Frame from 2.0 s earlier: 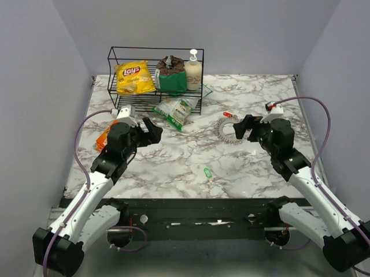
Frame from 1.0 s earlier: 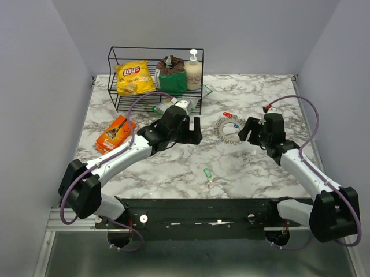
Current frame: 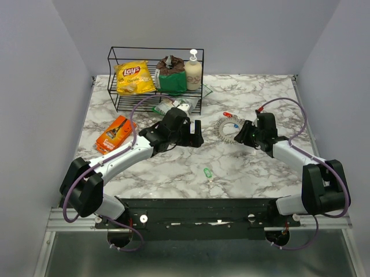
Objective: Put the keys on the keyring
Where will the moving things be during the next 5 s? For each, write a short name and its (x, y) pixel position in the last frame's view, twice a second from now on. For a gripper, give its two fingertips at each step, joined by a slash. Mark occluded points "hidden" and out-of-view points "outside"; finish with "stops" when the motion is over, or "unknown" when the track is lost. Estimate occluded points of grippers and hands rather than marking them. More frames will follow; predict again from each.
metal keyring disc with tagged keys: (231, 130) (231, 130) (231, 130) (231, 130) (231, 130) (230, 130) (230, 130) (228, 130) (226, 132) (223, 132) (221, 132)
robot's right gripper: (235, 138)/(242, 140) (237, 133)/(244, 135) (244, 134)/(251, 136) (245, 134)/(250, 136) (244, 133)/(249, 136) (241, 134)/(245, 136) (238, 136)/(240, 137) (236, 140)/(237, 141) (232, 144)/(234, 144) (222, 145)/(223, 146) (208, 142)/(210, 142)

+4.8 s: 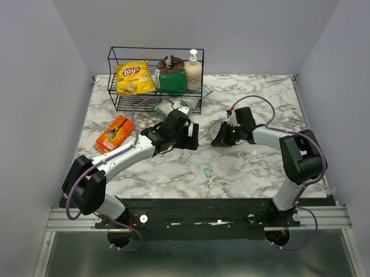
metal keyring disc with tagged keys: (221, 132) (221, 132) (222, 132) (222, 132) (222, 132) (220, 133) (217, 134) (212, 134) stops
robot's left gripper: (180, 142)/(198, 144) (179, 143)/(197, 145) (179, 144)/(196, 146) (179, 144)/(196, 147) (179, 144)/(196, 147) (178, 145)/(196, 147) (178, 146)/(195, 148) (178, 146)/(195, 148) (178, 146)/(195, 148) (181, 146)/(198, 148) (193, 147)/(206, 148)
robot's right gripper: (212, 144)/(213, 145) (211, 131)/(212, 131) (238, 129)/(238, 129) (245, 129)/(245, 129) (242, 132)/(242, 132) (239, 136)/(239, 136) (235, 139)/(235, 139) (229, 142)/(229, 142) (224, 145)/(224, 145) (228, 139)/(228, 139) (230, 133)/(230, 133)

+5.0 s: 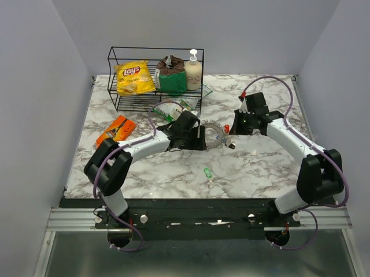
metal keyring disc with tagged keys: (210, 134) (210, 134) (210, 134) (210, 134) (208, 134) (207, 134) (204, 137) stops
robot's left gripper: (193, 147)/(206, 148) (200, 147)/(206, 145) (201, 145)/(205, 144) (200, 144)/(203, 143) (198, 143)/(199, 143) (198, 143)/(198, 143) (194, 146)/(194, 146) (183, 151)/(192, 152) (187, 151)/(192, 150) (191, 145)/(194, 144) (188, 148)/(191, 147)

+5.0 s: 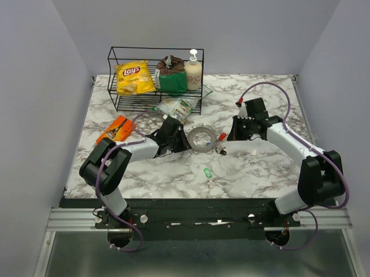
robot's left gripper: (188, 148)/(191, 147) (190, 147)/(191, 147) (190, 147)/(192, 146) (193, 145)/(194, 145) (191, 146)/(194, 145) (191, 145)/(195, 144) (192, 146)/(195, 145) (193, 146)/(195, 145) (194, 144)/(198, 143) stops

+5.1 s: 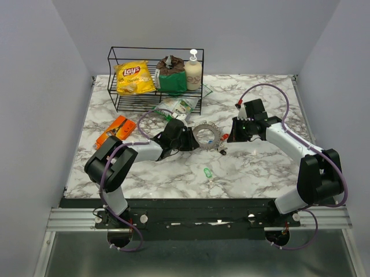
metal keyring disc with tagged keys: (206, 136) (206, 136) (206, 136) (205, 136) (204, 135) (195, 139) (190, 146) (194, 147) (204, 151) (209, 149) (210, 150)
robot's left gripper: (196, 145)/(199, 145) (194, 145)/(197, 145) (195, 147)/(198, 147) (197, 146)/(197, 146) (195, 143)/(195, 143) (194, 137)/(194, 137) (190, 127)/(190, 127) (198, 134)/(198, 134) (205, 137)/(205, 137) (207, 138)/(207, 138) (208, 139)/(208, 139)
robot's right gripper: (228, 141)/(228, 141) (228, 141)/(228, 141) (228, 141)/(228, 141) (228, 141)/(228, 141) (228, 140)/(228, 140) (220, 131)/(229, 129) (216, 129)/(223, 121) (214, 130)/(216, 117) (210, 136)/(210, 124) (210, 136)/(209, 126) (209, 137)/(209, 130)

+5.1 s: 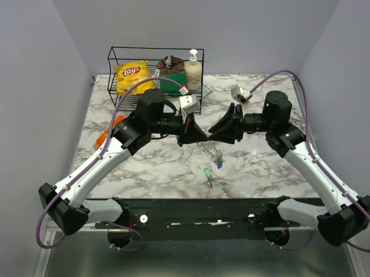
robot's left gripper: (208, 139)/(208, 139) (208, 138)/(208, 138) (210, 139)/(210, 139) (206, 128)/(209, 138) (200, 127)/(203, 137) (203, 131)/(203, 139) (207, 134)/(207, 138) (206, 134)/(206, 134) (205, 135)/(205, 135) (207, 142)/(207, 142) (206, 141)/(206, 141)
robot's right gripper: (209, 136)/(209, 131) (209, 136)/(209, 136) (210, 138)/(210, 138) (210, 138)/(210, 138) (212, 137)/(212, 137) stops

